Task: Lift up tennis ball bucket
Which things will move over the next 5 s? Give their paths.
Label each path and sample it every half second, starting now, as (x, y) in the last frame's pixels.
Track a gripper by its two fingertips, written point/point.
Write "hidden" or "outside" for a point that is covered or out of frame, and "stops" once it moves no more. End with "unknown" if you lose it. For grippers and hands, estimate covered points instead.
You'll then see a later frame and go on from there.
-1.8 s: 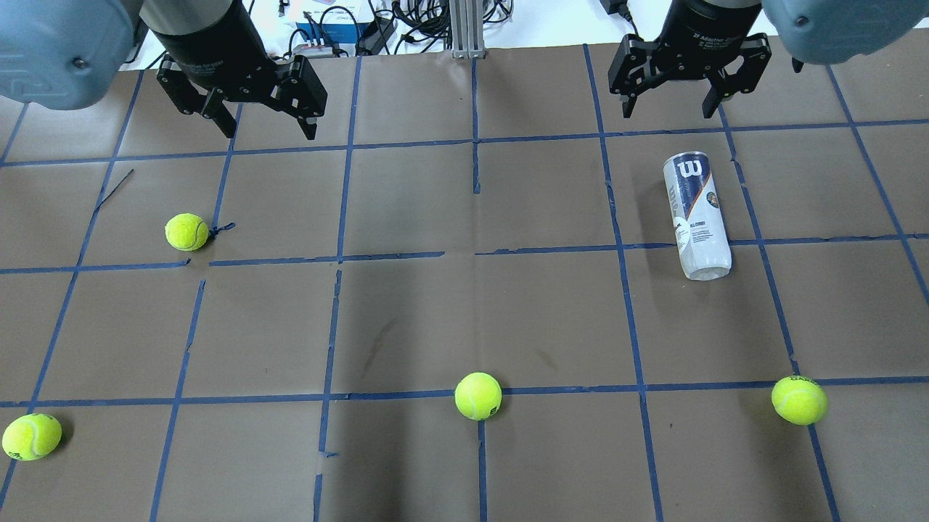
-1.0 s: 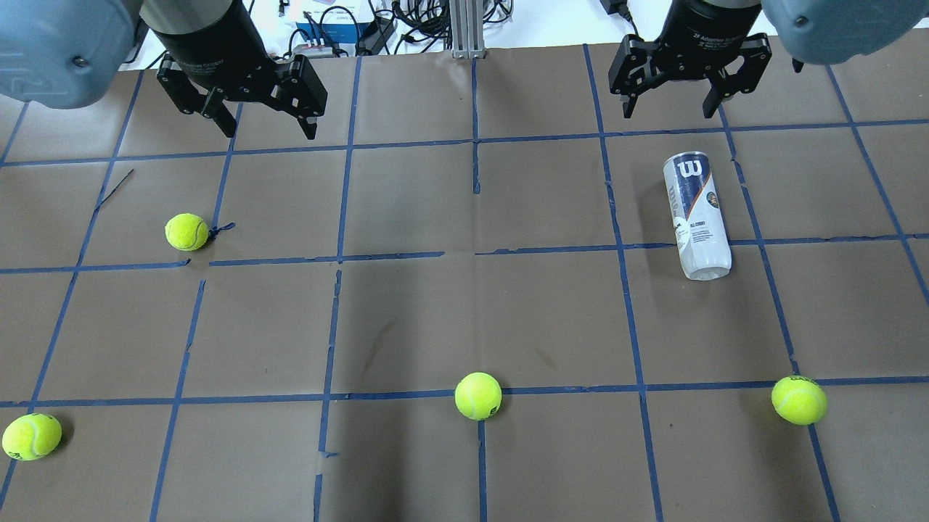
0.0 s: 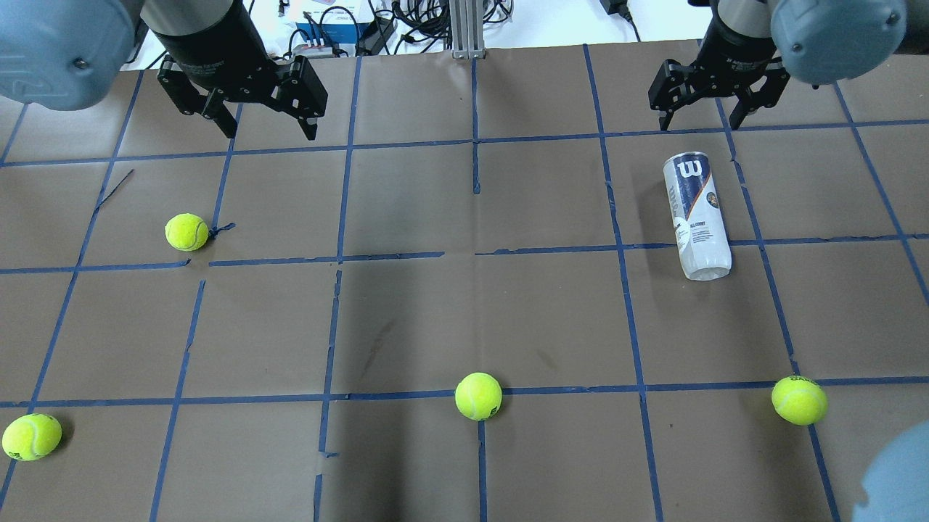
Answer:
white and navy tennis ball can: (698, 216) (698, 216) (698, 216) (698, 216) (696, 216) (698, 214) (644, 161) (554, 134) (492, 140) (469, 160) (455, 172)
robot's right gripper: (666, 129)/(729, 128) (669, 164)/(726, 164) (677, 191)/(732, 190) (673, 201)/(727, 201) (671, 219)/(722, 218) (685, 212)/(721, 208) (645, 158)/(677, 143) (545, 144)/(564, 116) (485, 159)/(491, 126) (473, 176)/(473, 139) (479, 188)/(478, 142)

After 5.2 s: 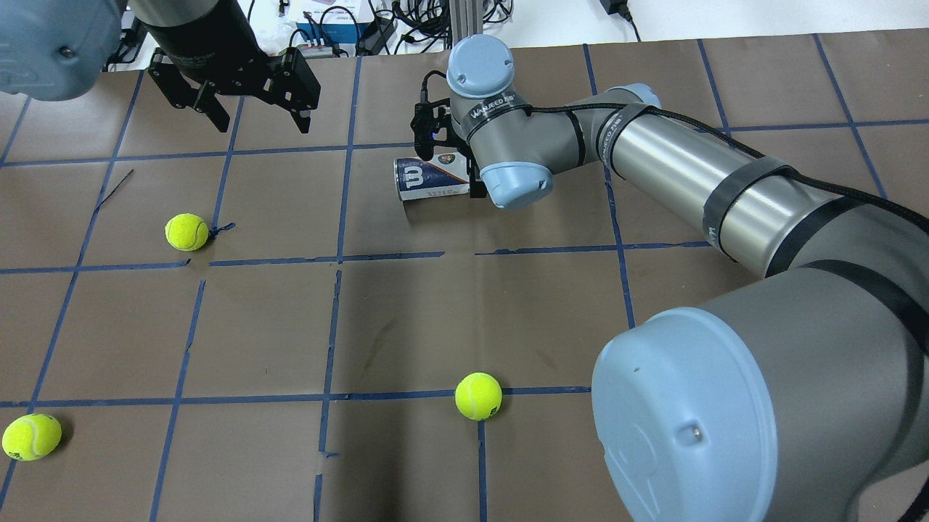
white and navy tennis ball can: (454, 173) (454, 165) (454, 163) (454, 163) (454, 162) (453, 156) (453, 155) (462, 155) (452, 140) (430, 118) (405, 114)
robot's left gripper: (224, 125)/(298, 125) (198, 126)/(274, 124) (208, 129)/(281, 125) (264, 124)/(323, 117) (334, 127)/(380, 114) (373, 142)/(411, 127) (391, 155)/(426, 136) (409, 155)/(432, 139) (422, 125)/(428, 120) (414, 82)/(417, 80) (394, 75)/(397, 73)
robot's right gripper: (479, 180)/(479, 134) (500, 120)/(509, 68) (536, 91)/(573, 47) (624, 100)/(684, 76) (641, 125)/(708, 115) (643, 127)/(711, 118) (636, 126)/(705, 121) stops

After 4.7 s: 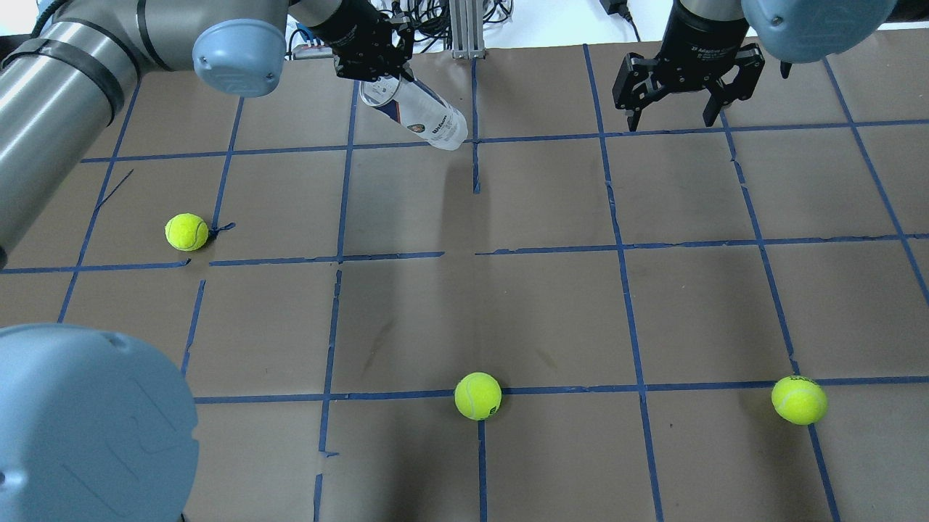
white and navy tennis ball can: (415, 112) (396, 115) (378, 121) (380, 149) stops
robot's left gripper: (407, 78)/(410, 76) (379, 78)/(383, 78) (391, 100)/(394, 101) (393, 119)/(397, 120) (367, 106)/(415, 108) (273, 90)/(342, 89) (239, 143)/(311, 142) (231, 147)/(304, 147) stops

